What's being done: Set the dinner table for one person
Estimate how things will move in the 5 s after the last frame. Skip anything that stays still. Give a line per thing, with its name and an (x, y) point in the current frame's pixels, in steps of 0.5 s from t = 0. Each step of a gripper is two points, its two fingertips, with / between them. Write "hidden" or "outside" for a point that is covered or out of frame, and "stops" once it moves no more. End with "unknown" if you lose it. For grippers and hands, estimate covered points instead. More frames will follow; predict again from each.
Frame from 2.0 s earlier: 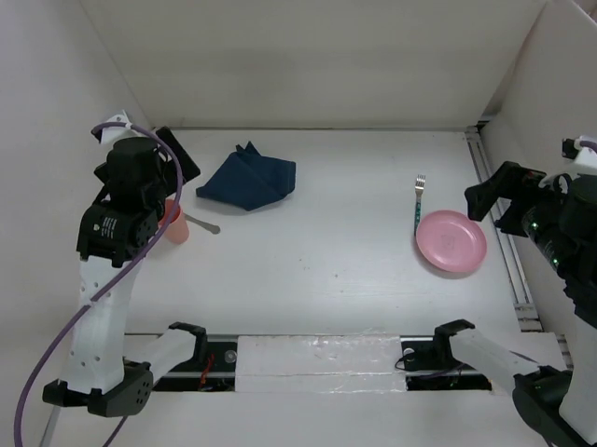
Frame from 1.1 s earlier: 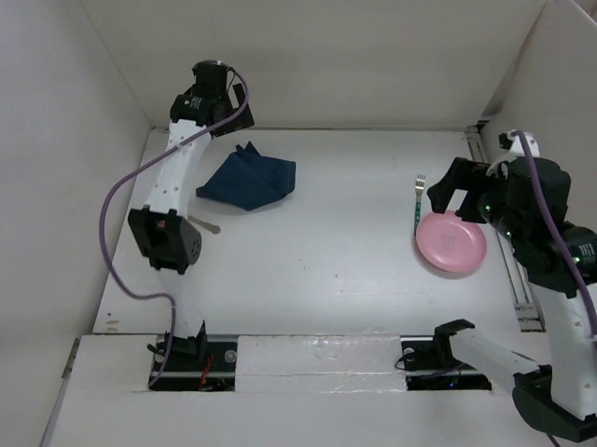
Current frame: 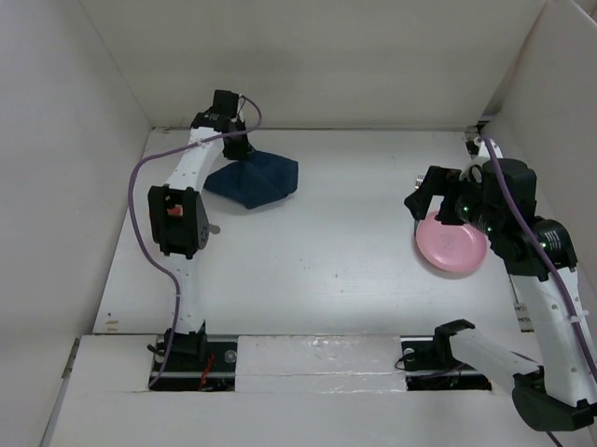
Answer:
navy blue cloth placemat: (254, 178) (275, 160) (298, 251) (288, 288) (288, 289) (288, 289) (288, 287) (300, 256) (312, 224) (319, 207) (319, 207)
robot's left gripper: (246, 158)/(247, 158) (281, 139)/(282, 139) (302, 246)/(317, 251) (283, 273)/(322, 281) (254, 285)/(291, 276) (255, 303)/(285, 295) (260, 304)/(289, 297) (279, 251)/(304, 242) (275, 219)/(296, 209) (266, 223)/(294, 209) (243, 271)/(268, 248)
robot's right gripper: (406, 199)/(440, 201) (401, 199)/(435, 201) (393, 198)/(425, 201) (364, 228)/(394, 230) (347, 290)/(375, 289) (333, 289)/(357, 286) (333, 285)/(333, 285) (362, 213)/(362, 213) (390, 213)/(390, 213) (374, 204)/(405, 211) (364, 234)/(393, 246)

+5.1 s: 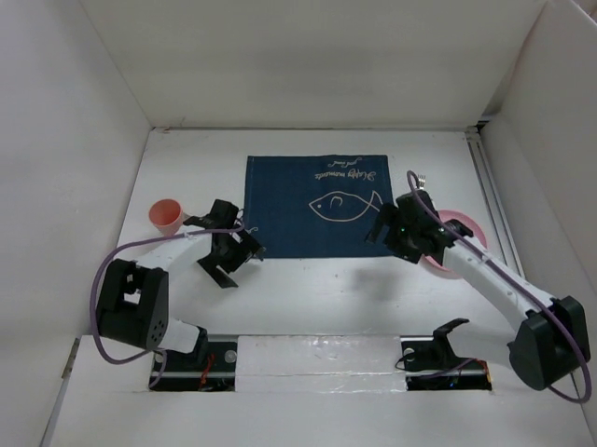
navy blue cloth placemat: (319, 207) (319, 205) (318, 198) (314, 190) stops
pink plate: (451, 241) (451, 241) (451, 241) (451, 241) (451, 241) (451, 241) (451, 241) (451, 241) (451, 241) (451, 239) (457, 221)
robot's left gripper: (237, 282)/(261, 259) (244, 257)/(267, 234) (247, 243)/(270, 221) (239, 234)/(261, 212) (237, 231)/(259, 209) (235, 214)/(260, 191) (218, 188)/(249, 168) (226, 178)/(260, 168) (229, 180)/(262, 172) (234, 184)/(266, 176) (234, 184)/(266, 175)
robot's right gripper: (367, 239)/(394, 253) (366, 237)/(392, 251) (357, 217)/(383, 229) (358, 214)/(384, 225) (359, 203)/(386, 214) (381, 174)/(409, 188) (452, 197)/(477, 220) (470, 231)/(487, 260) (469, 242)/(485, 271) (466, 263)/(473, 275) (474, 255)/(476, 257)

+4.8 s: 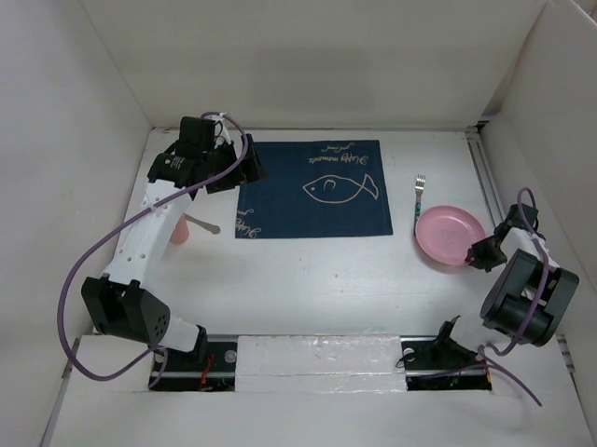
pink plate: (451, 235) (434, 195) (342, 168) (309, 179) stops
salmon plastic cup: (169, 221) (169, 221) (169, 221) (169, 221) (169, 221) (169, 221) (169, 221) (169, 221) (169, 221) (170, 204) (174, 180)
robot's left gripper: (234, 184)/(266, 175) (232, 178)/(263, 166) (218, 168)/(247, 148) (214, 172)/(242, 152) (215, 184)/(244, 164) (212, 184)/(241, 164) (178, 179)/(207, 154) (131, 224)/(152, 193) (144, 226)/(156, 209) (157, 229)/(158, 227) (159, 188)/(160, 187)
robot's right gripper: (470, 261)/(471, 264) (466, 209)/(467, 211) (359, 173)/(360, 173) (337, 183)/(338, 183) (340, 182)/(341, 183) (325, 175)/(346, 185) (339, 147)/(366, 156) (312, 166)/(340, 166) (307, 176)/(334, 176) (309, 175)/(335, 175) (263, 155)/(291, 149)

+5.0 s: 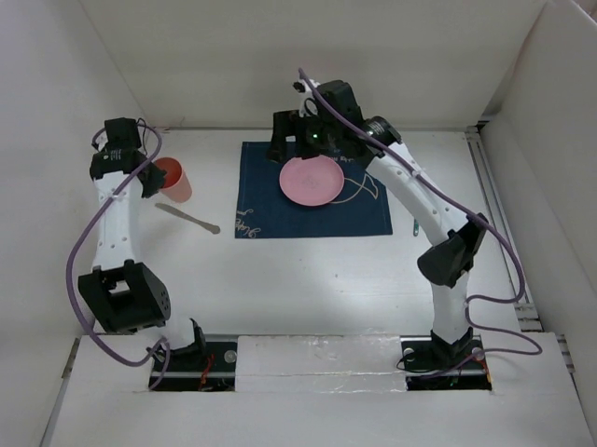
salmon plastic cup: (172, 180) (226, 186) (246, 193) (252, 194) (257, 194) (271, 188) (309, 162) (371, 127) (363, 133) (364, 139) (362, 138)
robot's left gripper: (157, 189)/(159, 188) (210, 190)/(212, 189) (236, 195)/(238, 194) (242, 193)/(243, 192) (245, 193)/(249, 192) (241, 177)/(258, 171) (202, 177)/(236, 157) (207, 192)/(240, 175) (208, 195)/(241, 178) (208, 197)/(241, 181) (207, 201)/(240, 187)
robot's right gripper: (267, 156)/(295, 150) (264, 158)/(293, 154) (258, 175)/(286, 170) (258, 189)/(281, 185) (269, 188)/(271, 188) (270, 193)/(272, 192) (329, 150)/(331, 150) (386, 125)/(387, 126) (376, 132)/(378, 132) (375, 137)/(379, 138) (364, 126)/(391, 132)

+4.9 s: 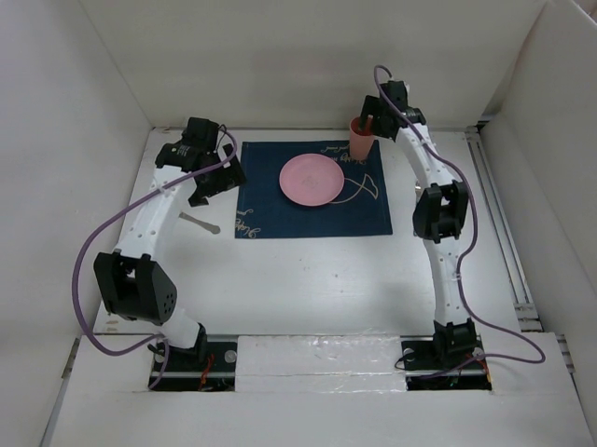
silver table knife: (188, 218) (188, 218) (188, 218) (188, 218) (188, 218) (188, 218) (188, 218) (187, 223) (187, 227) (188, 222) (212, 205)
robot's left gripper: (208, 201)/(240, 186) (181, 198)/(212, 178) (165, 225)/(191, 201) (196, 234)/(211, 208) (194, 225)/(204, 201) (187, 233)/(198, 212) (190, 230)/(196, 219) (194, 230)/(195, 228) (191, 232)/(192, 231) (188, 221)/(190, 220) (214, 205)/(215, 204)
robot's right gripper: (363, 127)/(390, 134) (400, 108)/(434, 118) (360, 181)/(393, 180) (317, 220)/(348, 211) (326, 228)/(356, 218) (324, 229)/(354, 217) (323, 227)/(354, 216) (323, 219)/(354, 209) (324, 219)/(354, 208) (327, 213)/(358, 204) (336, 201)/(368, 195)

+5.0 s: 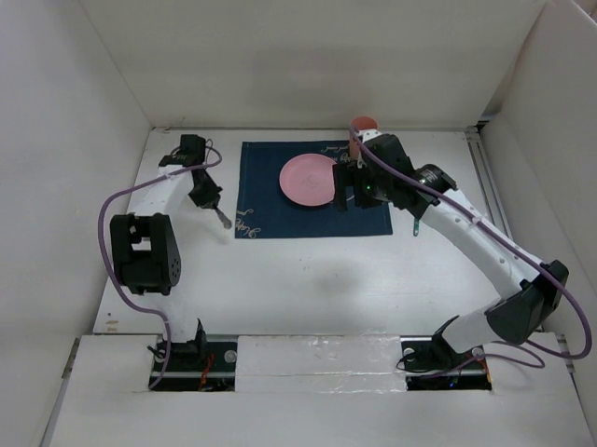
silver table knife: (213, 205) (305, 185) (346, 182) (359, 191) (360, 198) (363, 199) stops
robot's left gripper: (214, 205)/(215, 204) (306, 181)/(307, 180) (350, 188)/(352, 188) (362, 196)/(364, 195) (361, 206)/(362, 205) (365, 203)/(366, 203) (360, 205)/(377, 198) (359, 186)/(385, 172) (284, 189)/(315, 176) (254, 184)/(287, 174) (253, 185)/(287, 175)
robot's right gripper: (336, 201)/(368, 195) (368, 173)/(402, 173) (379, 172)/(414, 173) (380, 175)/(415, 176) (380, 175)/(414, 176) (380, 175)/(414, 176) (379, 178)/(414, 179) (403, 181)/(435, 192) (399, 199)/(428, 210) (405, 209)/(432, 218) (415, 217)/(425, 221)

